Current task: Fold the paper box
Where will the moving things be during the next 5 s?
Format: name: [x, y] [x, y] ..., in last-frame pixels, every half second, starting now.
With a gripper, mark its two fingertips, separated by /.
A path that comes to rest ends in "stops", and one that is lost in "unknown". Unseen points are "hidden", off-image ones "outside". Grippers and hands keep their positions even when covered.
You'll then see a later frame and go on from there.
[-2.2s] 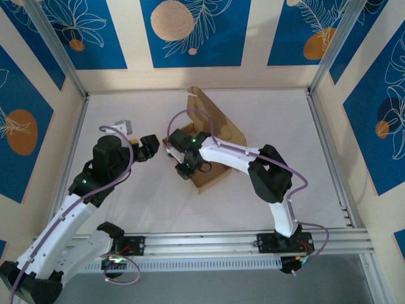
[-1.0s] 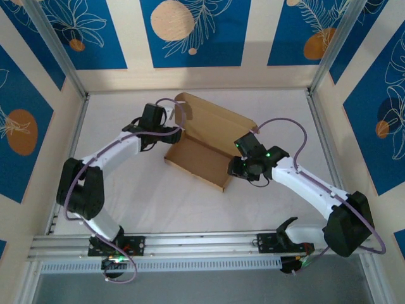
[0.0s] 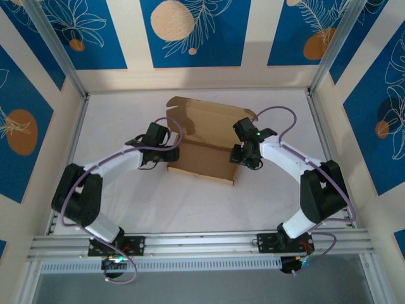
robot's left gripper: [163, 153]/[176, 154] [160, 146]/[173, 146] [167, 139]/[179, 142] [166, 147]/[177, 151] [167, 148]/[177, 151] [171, 148]/[181, 152] [166, 146]/[178, 149] [168, 153]/[176, 155] [170, 157]/[173, 157] [168, 154]/[168, 154] [166, 156]/[170, 157]
robot's right gripper: [234, 161]/[245, 164] [237, 150]/[245, 150] [237, 161]/[245, 163] [236, 164]/[244, 166] [239, 163]/[244, 164] [239, 160]/[241, 160] [240, 162]/[243, 162] [240, 164]/[243, 163] [236, 165]/[239, 164] [231, 165]/[234, 165] [229, 168]/[237, 167]

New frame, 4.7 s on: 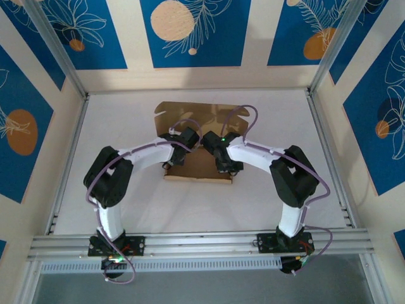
robot's left gripper: [168, 156]/[168, 156] [163, 158]/[173, 159] [154, 142]/[171, 143] [143, 118]/[161, 123] [153, 112]/[167, 117] [162, 115]/[166, 116] [166, 116]/[168, 117] stops
robot's right gripper: [231, 168]/[234, 168] [224, 166]/[240, 164] [239, 137]/[255, 139] [238, 130]/[252, 122] [235, 126]/[247, 117] [230, 119]/[235, 115] [229, 118]/[231, 116] [228, 125]/[238, 117] [238, 131]/[248, 123] [236, 125]/[250, 112] [234, 127]/[247, 117]

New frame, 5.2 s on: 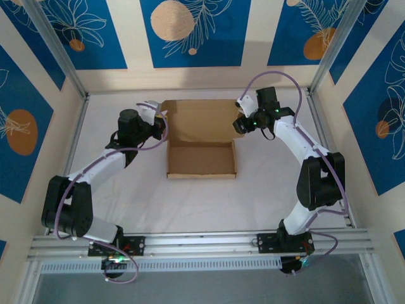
brown cardboard box: [202, 137] [200, 137] [200, 139] [200, 140] [201, 142] [201, 145] [200, 148] [201, 151] [201, 155] [202, 158] [205, 157]
robot's left gripper: [167, 117]/[167, 117] [166, 115]/[166, 115] [165, 116]/[165, 116] [162, 120]/[162, 120] [166, 124]/[166, 124] [167, 125]/[167, 125] [167, 134]/[168, 134] [169, 137]/[171, 137] [168, 141]/[171, 141] [168, 145]/[169, 145] [172, 149]/[172, 149]
robot's right gripper: [235, 125]/[245, 119] [234, 129]/[237, 127] [235, 127]/[236, 127] [230, 131]/[231, 131] [235, 132]/[235, 132] [234, 134]/[234, 134] [235, 138]/[235, 138] [235, 141]/[236, 141] [235, 146]/[236, 146] [234, 151]/[236, 151] [232, 157]/[242, 158]

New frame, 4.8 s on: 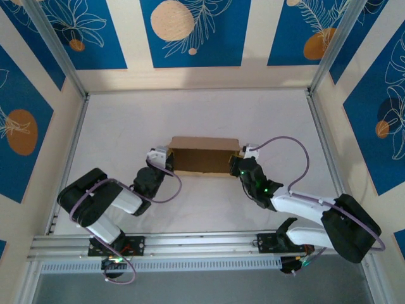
brown cardboard box: [204, 157] [206, 158] [208, 159] [209, 161] [210, 160] [212, 156] stops
robot's left gripper: [170, 148]/[171, 148] [173, 150]/[173, 150] [173, 150]/[173, 150] [176, 151]/[176, 151] [176, 151]/[179, 152] [171, 150]/[182, 155] [167, 164]/[176, 169] [175, 139]/[188, 144] [172, 141]/[186, 141] [169, 159]/[182, 157] [173, 159]/[183, 155]
robot's right gripper: [234, 156]/[238, 156] [232, 160]/[248, 160] [245, 168]/[255, 168] [247, 146]/[259, 152] [239, 167]/[250, 172] [242, 164]/[253, 169] [244, 166]/[254, 171] [247, 168]/[260, 172] [249, 147]/[264, 150] [240, 149]/[254, 152] [239, 153]/[249, 155]

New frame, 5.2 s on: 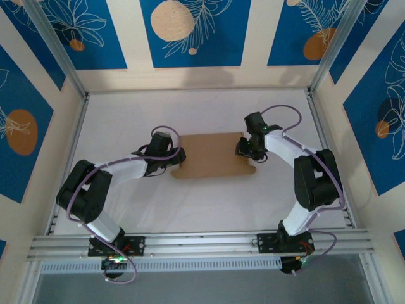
robot's left gripper: [173, 158]/[183, 155] [173, 156]/[180, 155] [176, 153]/[177, 153] [178, 153]/[179, 152] [175, 151]/[176, 151] [175, 152]/[175, 152] [177, 154]/[177, 154] [177, 154]/[177, 154] [178, 154]/[178, 154] [169, 150]/[175, 149] [190, 148]/[200, 165]
robot's right gripper: [239, 154]/[248, 156] [238, 152]/[250, 158] [241, 146]/[252, 157] [236, 151]/[246, 162] [227, 157]/[238, 168] [234, 148]/[240, 159] [235, 153]/[244, 165] [238, 152]/[248, 163] [232, 150]/[237, 162] [230, 150]/[233, 157] [230, 149]/[233, 158]

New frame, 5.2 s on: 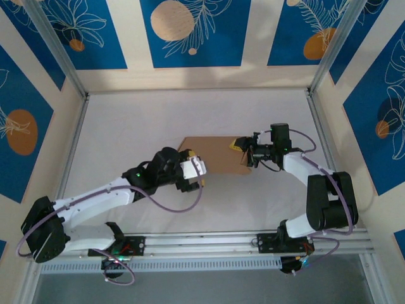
brown cardboard box: [212, 156] [208, 153] [204, 148] [202, 151] [203, 174] [202, 179] [202, 180] [201, 179] stops
robot's left gripper: [196, 157]/[203, 179] [202, 153]/[208, 172] [201, 149]/[203, 158] [201, 147]/[202, 159] [200, 166]/[200, 178] [203, 170]/[203, 181] stops
robot's right gripper: [230, 147]/[233, 156] [228, 144]/[229, 155] [228, 139]/[229, 154] [249, 141]/[256, 158] [254, 140]/[266, 143] [244, 167]/[255, 155] [245, 176]/[252, 166] [245, 169]/[246, 168] [240, 169]/[242, 167] stops

